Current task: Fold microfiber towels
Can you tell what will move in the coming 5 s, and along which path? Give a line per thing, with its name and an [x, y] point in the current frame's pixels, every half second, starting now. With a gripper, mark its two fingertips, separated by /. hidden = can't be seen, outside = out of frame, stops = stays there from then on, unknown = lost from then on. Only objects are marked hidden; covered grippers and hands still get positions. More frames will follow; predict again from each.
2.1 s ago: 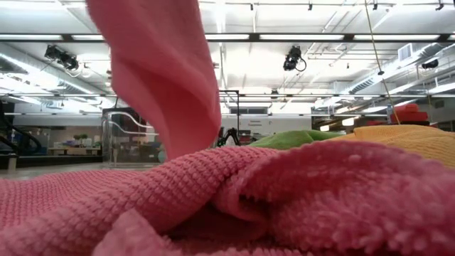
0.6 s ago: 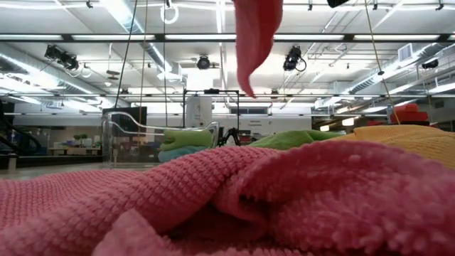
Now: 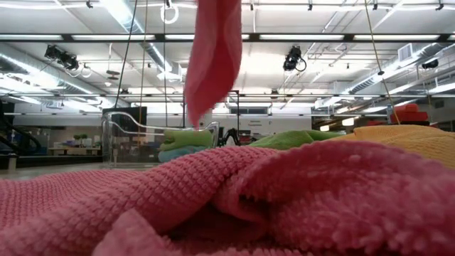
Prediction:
pink microfiber towel with white tag: [215, 53] [235, 60] [213, 121] [235, 132] [270, 134] [284, 136] [284, 138] [281, 140] stops
robot's left gripper: outside outside outside [208, 71]/[208, 72] [250, 84]/[251, 84] [281, 112]/[282, 113] [265, 86]/[258, 90] [221, 92]/[199, 101] [206, 141]/[192, 151] [195, 150]/[184, 160] [178, 164]/[171, 171]
robot's right gripper: outside outside outside [329, 105]/[326, 103] [376, 143]/[370, 139] [430, 142]/[406, 130] [437, 108]/[409, 98] [418, 97]/[393, 89] [415, 97]/[390, 89] [416, 97]/[392, 89] [420, 97]/[394, 89]

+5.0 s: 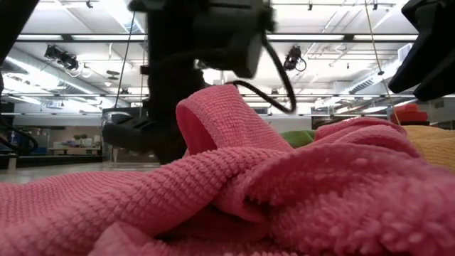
pink microfiber towel with white tag: [281, 140] [281, 140] [280, 142] [278, 147] [277, 145] [277, 138] [277, 131] [275, 115] [270, 102] [267, 98] [267, 98]
robot's left gripper: [178, 164]/[171, 171] [189, 154]/[182, 164] [191, 159]/[184, 174] [204, 160]/[203, 163] [211, 121]/[211, 121] [237, 52]/[237, 51] [275, 49]/[276, 47] [278, 4]/[278, 3] outside outside outside
robot's right gripper: [420, 97]/[394, 89] [408, 97]/[385, 89] [405, 96]/[382, 88] [405, 94]/[382, 87] [404, 91]/[380, 84] [364, 57]/[348, 55] outside/[407, 22] outside/[413, 40] [382, 89]/[363, 78] [334, 113]/[327, 100] [306, 125]/[301, 110]

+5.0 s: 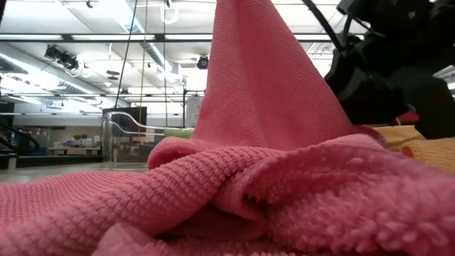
pink microfiber towel with white tag: [267, 98] [267, 96] [183, 55] [100, 14] [359, 18] [283, 89] [242, 132] [251, 133] [263, 128] [277, 124] [299, 128]
robot's left gripper: outside outside outside outside outside [152, 40]/[152, 40] [162, 51]/[162, 50] [145, 78]/[144, 78] [124, 73]/[122, 72] [69, 94]/[68, 94] [71, 138]/[39, 146]
robot's right gripper: [306, 125]/[301, 110] [312, 91]/[312, 90] outside outside outside [308, 65]/[307, 64] [295, 81]/[295, 81] [348, 98]/[347, 97] [388, 64]/[386, 63] [424, 52]/[420, 52] [434, 48]/[429, 49]

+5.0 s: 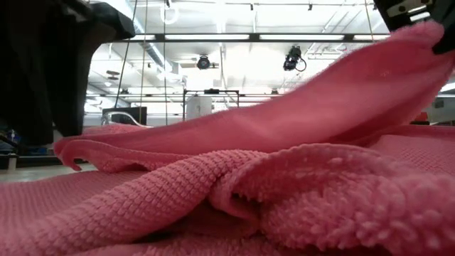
pink microfiber towel with white tag: [299, 128] [299, 130] [301, 130] [299, 132] [299, 132] [299, 132] [206, 132] [199, 128] [196, 103] [229, 99] [250, 95]
robot's left gripper: [71, 138]/[39, 146] [78, 150]/[42, 171] [75, 164]/[66, 172] [46, 157]/[42, 159] [65, 154]/[26, 176] [74, 159]/[66, 166] outside [14, 81]/[9, 80] [119, 11]/[118, 10] outside [247, 10]/[248, 8]
robot's right gripper: [434, 48]/[429, 49] [428, 54]/[424, 55] [421, 52]/[417, 52] [444, 62]/[439, 63] [445, 62]/[440, 63] [445, 59]/[439, 60] outside outside/[406, 24] outside/[379, 26] outside outside

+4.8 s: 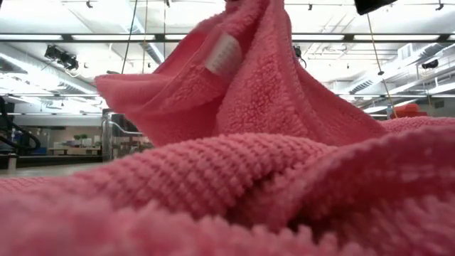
pink microfiber towel with white tag: [249, 96] [251, 94] [253, 92] [264, 91] [268, 91] [282, 88] [304, 87] [302, 86] [301, 88] stops
robot's left gripper: [239, 4]/outside [260, 2]/outside outside [163, 33]/[151, 18] [130, 114]/[112, 117] [143, 119]/[125, 114] [221, 76]/[221, 75] [157, 86]/[150, 83] [102, 38]/[72, 50] [167, 113]/[139, 140] [205, 132]/[171, 164]
robot's right gripper: outside outside [272, 22]/[265, 26] [296, 29]/[293, 30] [301, 27]/[298, 28] [309, 25]/[306, 26] [361, 7]/[354, 8] [362, 35]/[355, 35] [357, 36]/[351, 37] [341, 39]/[336, 40] [341, 38]/[336, 39]

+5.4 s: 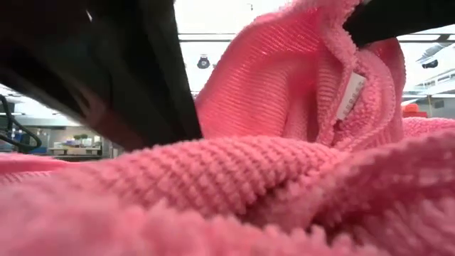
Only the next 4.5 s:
pink microfiber towel with white tag: [302, 89] [270, 78] [284, 85] [316, 66] [352, 42] [397, 12] hidden [412, 20] hidden [396, 59]
robot's left gripper: [190, 154]/[180, 164] [147, 16]/[123, 4] outside outside outside outside outside outside outside outside
robot's right gripper: [341, 38]/[336, 39] [342, 38]/[336, 39] [338, 27]/[333, 29] outside outside outside outside outside outside outside

